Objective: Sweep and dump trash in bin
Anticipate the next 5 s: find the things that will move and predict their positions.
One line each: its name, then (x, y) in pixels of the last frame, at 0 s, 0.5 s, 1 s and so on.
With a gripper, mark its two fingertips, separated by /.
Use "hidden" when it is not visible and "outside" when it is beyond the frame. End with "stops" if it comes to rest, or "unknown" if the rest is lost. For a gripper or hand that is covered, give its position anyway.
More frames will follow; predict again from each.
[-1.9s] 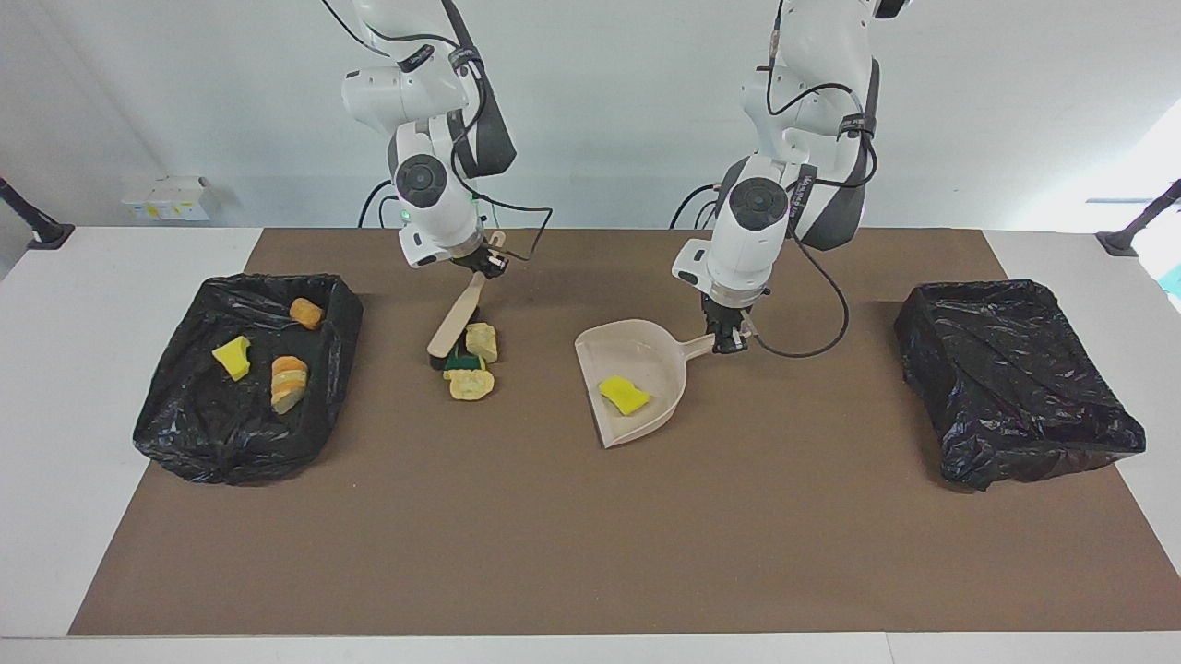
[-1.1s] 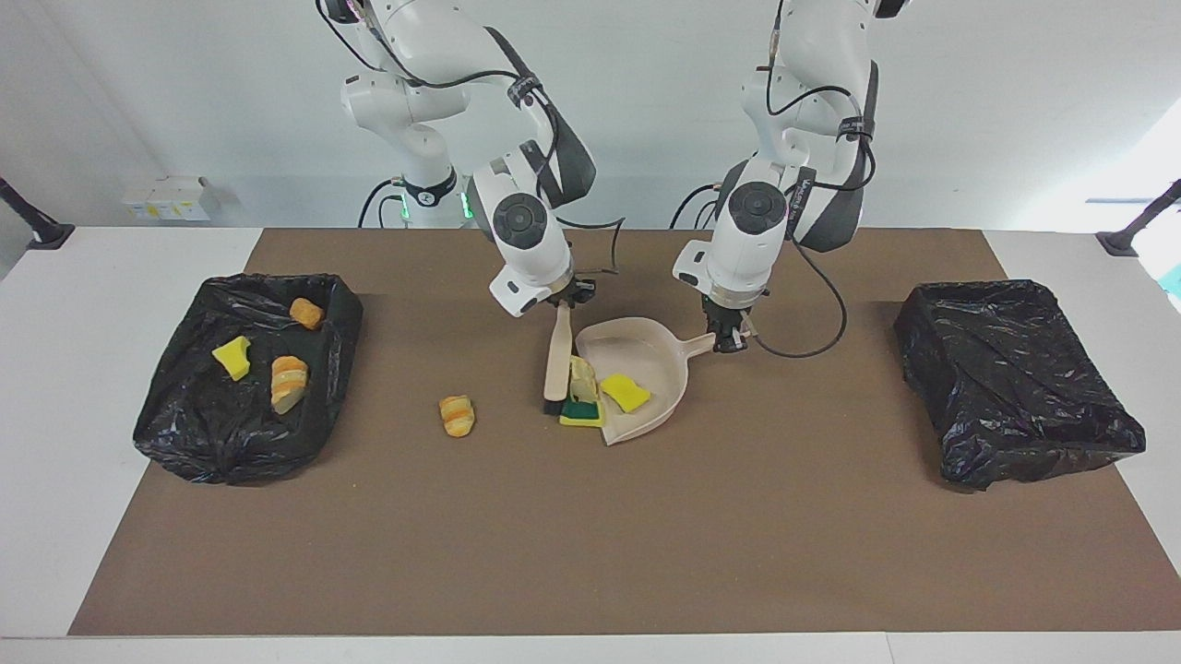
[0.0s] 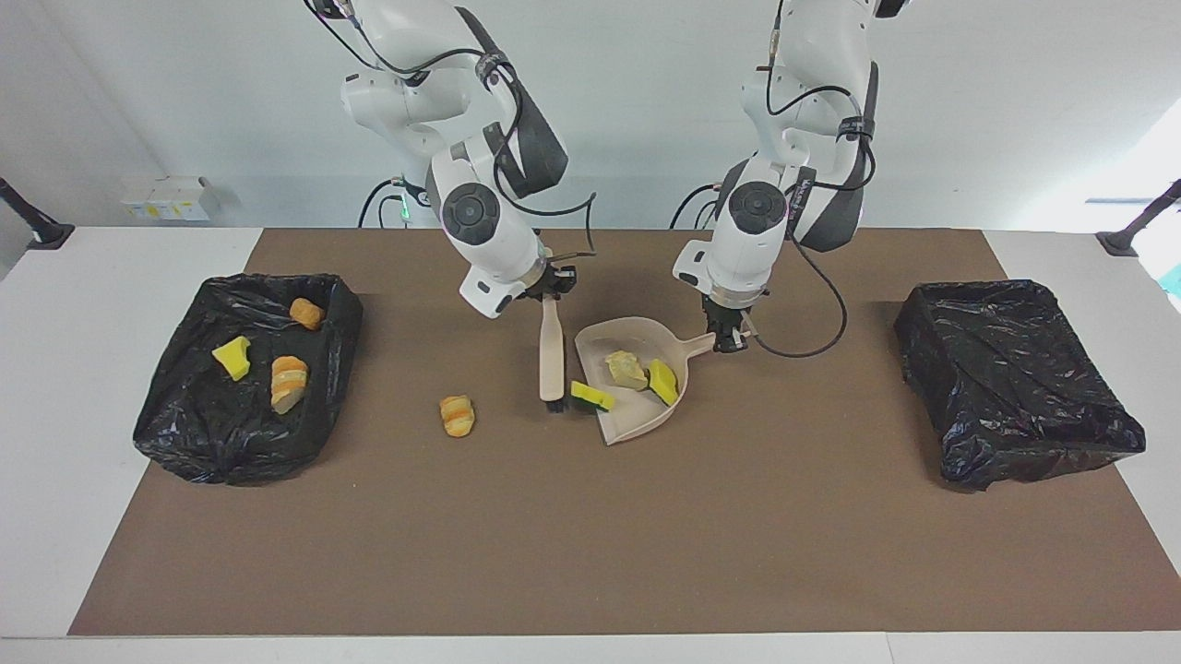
beige hand brush: (552, 354) (414, 402) (441, 417) (507, 399) (584, 368) (601, 356) (602, 328) (573, 311) (578, 293) (602, 280) (624, 285)
beige dustpan: (633, 376) (633, 376) (633, 376) (633, 376) (633, 376) (633, 376) (633, 376) (653, 397) (765, 409) (897, 400) (1021, 371)
yellow sponge piece: (661, 382) (661, 382) (661, 382) (661, 382) (657, 389) (657, 391) (657, 391) (681, 408) (799, 413) (930, 399) (1046, 367)
yellow and green sponge: (590, 397) (453, 453) (467, 476) (536, 458) (597, 421) (611, 411) (614, 409) (641, 431) (773, 449) (922, 444) (1055, 413)
pale bread chunk: (626, 371) (626, 371) (626, 371) (626, 371) (638, 363) (645, 360) (646, 361) (661, 379) (764, 391) (886, 383) (1002, 357)
golden bread roll piece: (456, 415) (456, 415) (463, 415) (523, 399) (607, 351) (614, 349) (613, 351) (627, 374) (724, 393) (845, 391) (965, 368)
robot's left gripper: (712, 336)/(718, 350) (712, 336)/(718, 350) (712, 336)/(719, 350) (712, 336)/(719, 350) (713, 336)/(719, 350) (713, 336)/(719, 350) (713, 336)/(720, 349) (722, 345)/(732, 357) (798, 340)/(813, 351) (923, 315)/(941, 323) (1025, 282)/(1044, 289)
robot's right gripper: (500, 310)/(513, 309) (408, 344)/(423, 343) (425, 362)/(439, 360) (483, 353)/(496, 349) (551, 327)/(562, 322) (568, 296)/(579, 290) (563, 265)/(575, 260) (548, 263)/(562, 261) (565, 244)/(579, 243) (596, 228)/(609, 228) (616, 246)/(628, 246)

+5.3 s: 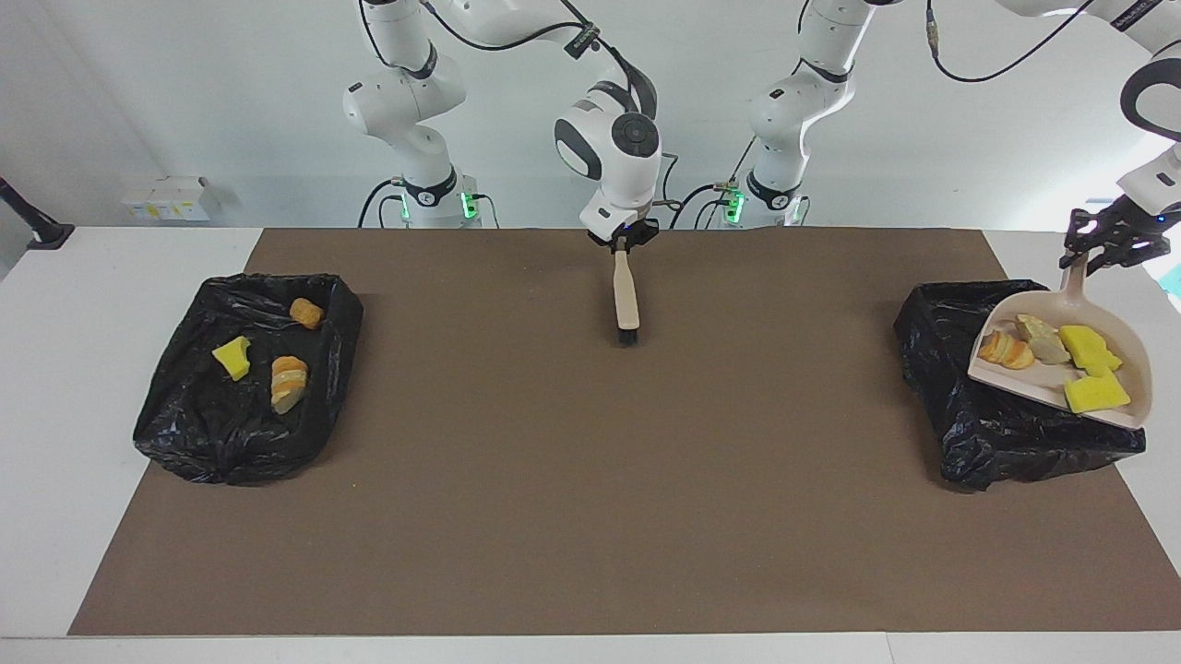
beige dustpan: (1061, 352) (1057, 341) (1061, 330) (1087, 332) (1107, 341) (1116, 348) (1085, 366) (975, 386) (841, 393) (702, 418) (642, 440)
yellow sponge piece: (1089, 349) (1094, 339) (1081, 338) (1063, 351) (1061, 373) (1066, 411) hidden (1080, 426) stops
yellow and green sponge: (1096, 393) (1070, 382) (1017, 373) (1016, 383) (1013, 382) (1015, 378) hidden (1017, 378) stops
pale bread chunk: (1043, 339) (1044, 325) (1043, 314) (1002, 338) (999, 345) (998, 345) hidden (998, 345) stops
golden bread roll piece: (1006, 350) (998, 332) (997, 319) (967, 345) stops
robot's left gripper: (1069, 265)/(1088, 271) (1109, 252)/(1129, 261) (1151, 242)/(1171, 254) outside outside outside (1136, 283)/(1161, 294) (998, 291)/(1022, 299) (834, 291)/(855, 297) (701, 327)/(719, 332) (646, 355)/(663, 358)
robot's right gripper: (615, 252)/(626, 252) (611, 253)/(630, 252) (596, 237)/(641, 237) (560, 232)/(612, 229) (474, 251)/(533, 244) (357, 264)/(424, 261) (280, 257)/(350, 261) (267, 257)/(335, 260) (256, 257)/(323, 261) (258, 255)/(325, 259) (269, 255)/(334, 258)

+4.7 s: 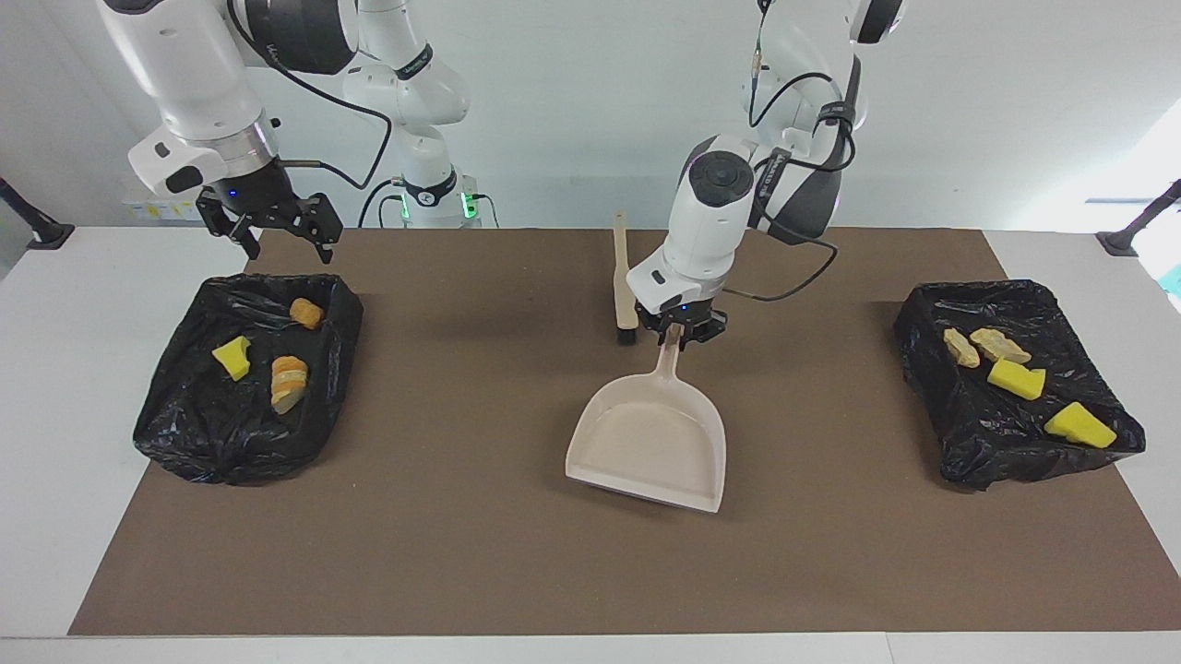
beige dustpan: (650, 433) (638, 443) (629, 443) stops
robot's left gripper: (665, 343)/(683, 347) (640, 354)/(658, 357) (625, 358)/(641, 360) (627, 360)/(669, 365) (715, 355)/(769, 353) (819, 327)/(876, 328) (878, 291)/(937, 293) (898, 220)/(962, 221) (900, 191)/(966, 192) stops

